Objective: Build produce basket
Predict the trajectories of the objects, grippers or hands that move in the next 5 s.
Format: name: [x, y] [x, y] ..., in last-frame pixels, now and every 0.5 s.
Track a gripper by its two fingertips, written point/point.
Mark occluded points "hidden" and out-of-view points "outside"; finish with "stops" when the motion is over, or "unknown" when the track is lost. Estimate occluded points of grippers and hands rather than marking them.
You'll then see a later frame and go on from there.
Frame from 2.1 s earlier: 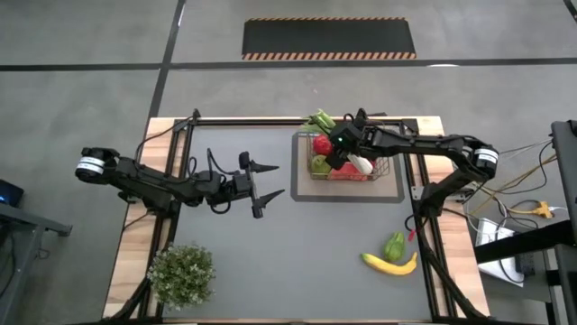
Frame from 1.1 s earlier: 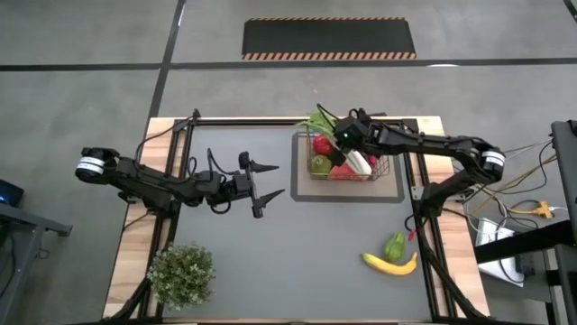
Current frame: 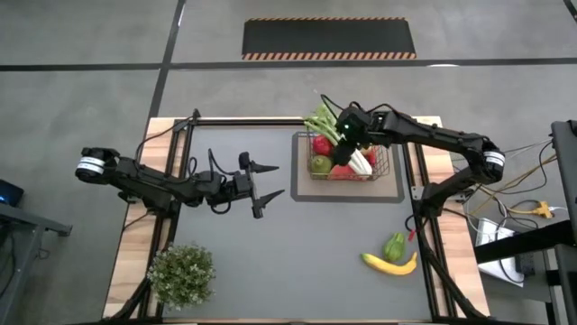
yellow banana: [389, 266] [389, 266] [389, 266] [389, 266] [389, 266] [390, 268] [380, 267] [360, 223] [342, 164] hidden hidden
robot's right gripper: [340, 143]/[344, 138] [336, 188]/[341, 181] [363, 242]/[368, 230] [367, 267]/[372, 255] [370, 269]/[373, 256] [369, 264]/[370, 260] [362, 272]/[364, 268] [318, 227]/[319, 222] [334, 145]/[338, 143] [324, 134]/[328, 133] [319, 135]/[331, 131]

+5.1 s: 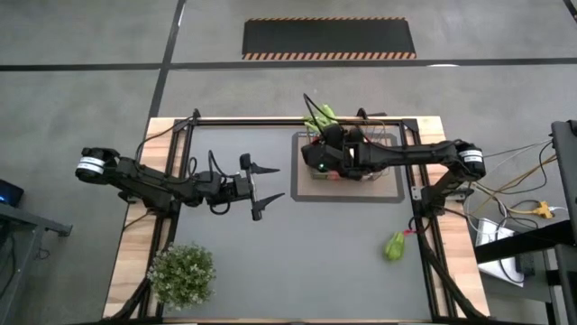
green chayote: [394, 247] [394, 247] [394, 247] [394, 247] [394, 247] hidden hidden hidden [356, 227] [330, 185] [354, 168]
robot's right gripper: [318, 134]/[330, 130] [303, 159]/[312, 149] [327, 208]/[336, 198] [363, 237]/[379, 227] [380, 247]/[399, 242] [387, 250]/[407, 249] [386, 249]/[404, 248] [386, 249]/[400, 248] [342, 258]/[348, 250] [326, 186]/[337, 174] [329, 129]/[342, 123]

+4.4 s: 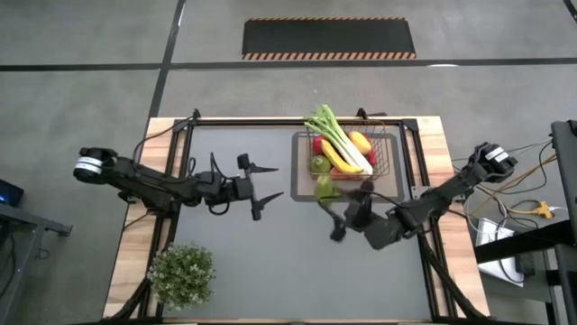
green chayote: [325, 189] [349, 172] [372, 154] [373, 156] stops
robot's left gripper: [279, 170]/[284, 191] [274, 166]/[280, 187] [275, 167]/[280, 188] [275, 167]/[280, 188] [275, 167]/[280, 188] [258, 221]/[252, 242] [237, 207]/[235, 229] [230, 182]/[233, 197] [223, 186]/[224, 192] stops
robot's right gripper: [322, 206]/[330, 193] [330, 135]/[344, 129] [351, 140]/[362, 134] [371, 151]/[382, 145] [370, 157]/[386, 148] [328, 168]/[338, 151] [319, 213]/[320, 191] [337, 179]/[340, 158] [357, 180]/[361, 159] [365, 174]/[371, 154] [362, 175]/[367, 156]

